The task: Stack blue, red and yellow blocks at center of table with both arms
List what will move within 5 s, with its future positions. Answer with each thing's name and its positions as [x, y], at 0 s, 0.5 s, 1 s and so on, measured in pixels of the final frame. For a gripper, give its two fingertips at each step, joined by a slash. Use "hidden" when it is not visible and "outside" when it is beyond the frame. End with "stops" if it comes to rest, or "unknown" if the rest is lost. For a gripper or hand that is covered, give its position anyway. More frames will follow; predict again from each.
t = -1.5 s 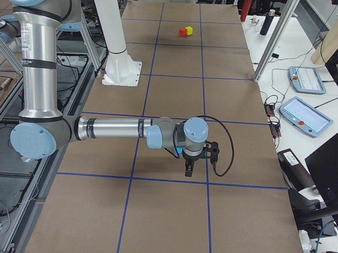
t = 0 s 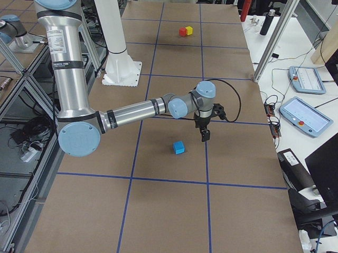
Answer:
blue block: [178, 148] [178, 148] [178, 148] [179, 147] [187, 127] [195, 107] [194, 89] [191, 75] [189, 74] stops
robot's right gripper: [198, 128]/[204, 141] [188, 131]/[194, 144] [183, 138]/[188, 151] [180, 141]/[185, 153] [180, 140]/[183, 147] [196, 106]/[198, 113] [201, 78]/[202, 84] [191, 73]/[191, 77] [190, 71]/[189, 76] [189, 71]/[188, 75] [191, 66]/[189, 74]

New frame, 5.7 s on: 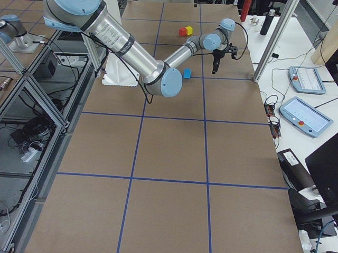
red block: [183, 32] [183, 32] [183, 32] [183, 32] [183, 32] [183, 32] [182, 31] [182, 30] [182, 29] [183, 33] [185, 43]
robot's left gripper: [196, 2]/[195, 7] [188, 14]/[190, 19] [182, 17]/[185, 22] [180, 20]/[185, 24] [180, 25]/[184, 30] [181, 28]/[185, 33] [181, 29]/[185, 33] [181, 30]/[185, 34] [181, 28]/[183, 31] [183, 28]/[184, 30] [184, 37]/[183, 41]
robot's right gripper: [215, 66]/[214, 75] [222, 89]/[225, 99] [220, 93]/[223, 103] [219, 93]/[222, 103] [219, 93]/[222, 104] [218, 93]/[221, 103] [218, 93]/[221, 104] [218, 93]/[221, 104] [218, 93]/[221, 103] [218, 93]/[221, 104] [224, 103]/[227, 115]

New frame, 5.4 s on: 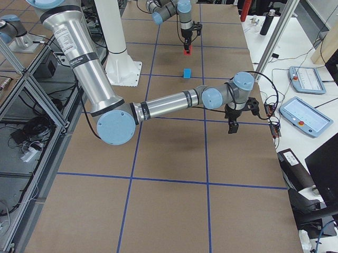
red block: [187, 50] [189, 61] [190, 65] [190, 67] stops
robot's left gripper: [189, 49]/[187, 53] [190, 60]/[190, 64] [191, 64]/[191, 69] [191, 65]/[190, 70] [190, 65]/[190, 70] [189, 65]/[189, 70] [189, 64]/[189, 70] [190, 58]/[190, 65] [193, 32]/[192, 39] [193, 17]/[191, 23] [190, 18]/[192, 24]
robot's right gripper: [226, 119]/[230, 133] [221, 132]/[224, 148] [213, 136]/[216, 152] [212, 136]/[215, 152] [213, 135]/[216, 151] [213, 135]/[216, 151] [213, 135]/[216, 151] [213, 135]/[216, 151] [212, 137]/[215, 153] [213, 136]/[216, 152] [214, 134]/[217, 149]

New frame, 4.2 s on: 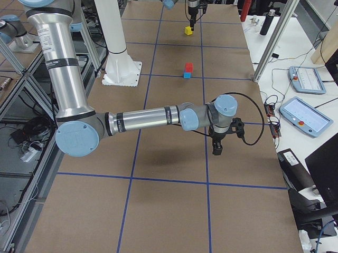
yellow block: [189, 31] [189, 31] [189, 31] [189, 31] [189, 31] [189, 31] [190, 30] [192, 29] [192, 34] [192, 44] [191, 54]
robot's left gripper: [194, 24]/[192, 31] [192, 16]/[190, 22] [191, 20]/[193, 25] [190, 23]/[193, 28] [188, 26]/[191, 32] [187, 27]/[190, 33] [188, 29]/[189, 32] [189, 27]/[190, 30] [192, 32]/[193, 36] [190, 45]/[191, 49] [189, 54]/[190, 59]

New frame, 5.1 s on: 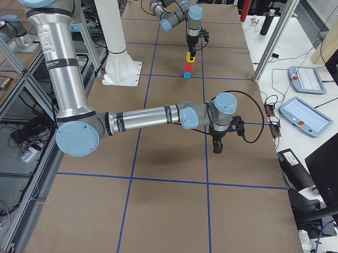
robot's left gripper: [189, 55]/[191, 60] [190, 58]/[191, 63] [189, 59]/[190, 64] [188, 60]/[189, 64] [187, 57]/[189, 65] [188, 53]/[190, 61] [188, 33]/[189, 39] [197, 7]/[195, 14] outside outside outside/[192, 1]
robot's right gripper: [212, 135]/[215, 151] [212, 136]/[215, 151] [212, 136]/[215, 152] [212, 136]/[215, 152] [212, 135]/[215, 151] [213, 134]/[216, 150] [214, 135]/[217, 151] [212, 135]/[215, 152] [205, 142]/[207, 159] [200, 146]/[201, 163] [197, 146]/[198, 164]

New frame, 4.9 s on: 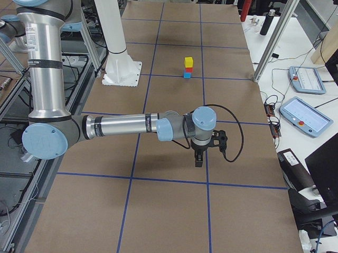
robot's right gripper: [198, 146]/[198, 164] [198, 146]/[198, 163] [198, 150]/[197, 168] [200, 151]/[199, 169] [197, 153]/[197, 171] [196, 153]/[196, 170] [197, 152]/[197, 169] [197, 151]/[198, 169] [196, 151]/[196, 169] [193, 153]/[192, 171] [187, 152]/[187, 170]

